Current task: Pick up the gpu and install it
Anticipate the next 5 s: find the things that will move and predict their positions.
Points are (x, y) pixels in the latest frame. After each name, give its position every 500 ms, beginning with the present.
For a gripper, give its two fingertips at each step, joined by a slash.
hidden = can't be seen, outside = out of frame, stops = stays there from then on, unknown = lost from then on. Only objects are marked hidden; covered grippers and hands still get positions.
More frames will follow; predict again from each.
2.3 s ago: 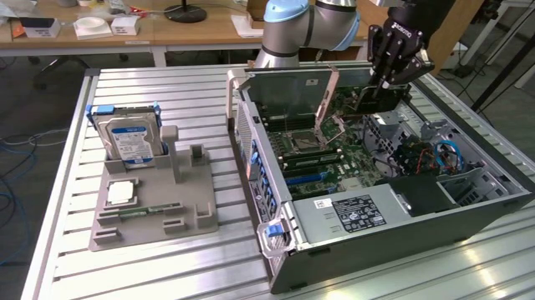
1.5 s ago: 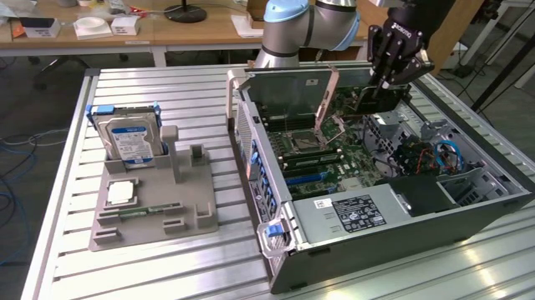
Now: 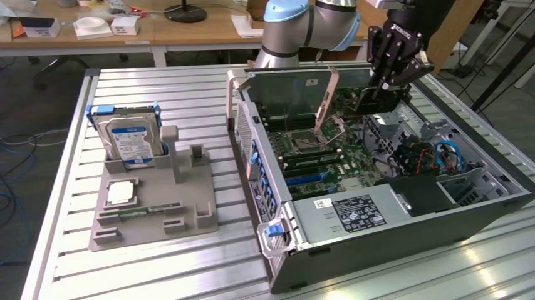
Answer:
graphics card: (363, 100) (363, 100) (362, 102) (359, 106) (356, 111) (352, 115) (349, 118) (346, 120) (343, 122) (339, 125) (335, 128)
gripper: (372, 91)/(377, 96) (372, 91)/(377, 96) (371, 92)/(376, 98) (369, 97)/(374, 102) (366, 101)/(371, 106) (362, 106)/(367, 111) (358, 111)/(362, 116) (358, 111)/(362, 117) (355, 112)/(359, 118) (348, 115)/(352, 121) (345, 119)/(349, 125)

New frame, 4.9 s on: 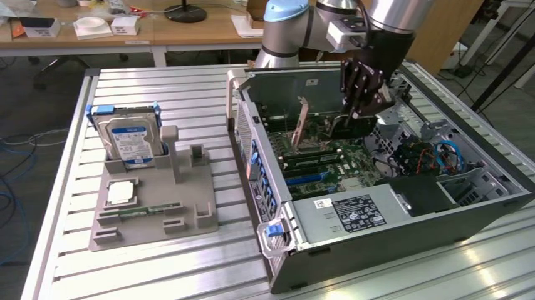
graphics card: (335, 127) (334, 130) (333, 131) (333, 132) (330, 137) (327, 142) (324, 147) (321, 152) (318, 156) (313, 160) (311, 162)
gripper: (345, 119)/(349, 124) (344, 121)/(348, 127) (344, 121)/(348, 127) (343, 122)/(347, 128) (343, 127)/(347, 133) (342, 133)/(346, 139) (341, 139)/(345, 145) (333, 143)/(337, 149) (327, 147)/(330, 154) (323, 151)/(327, 157) (320, 153)/(323, 159)

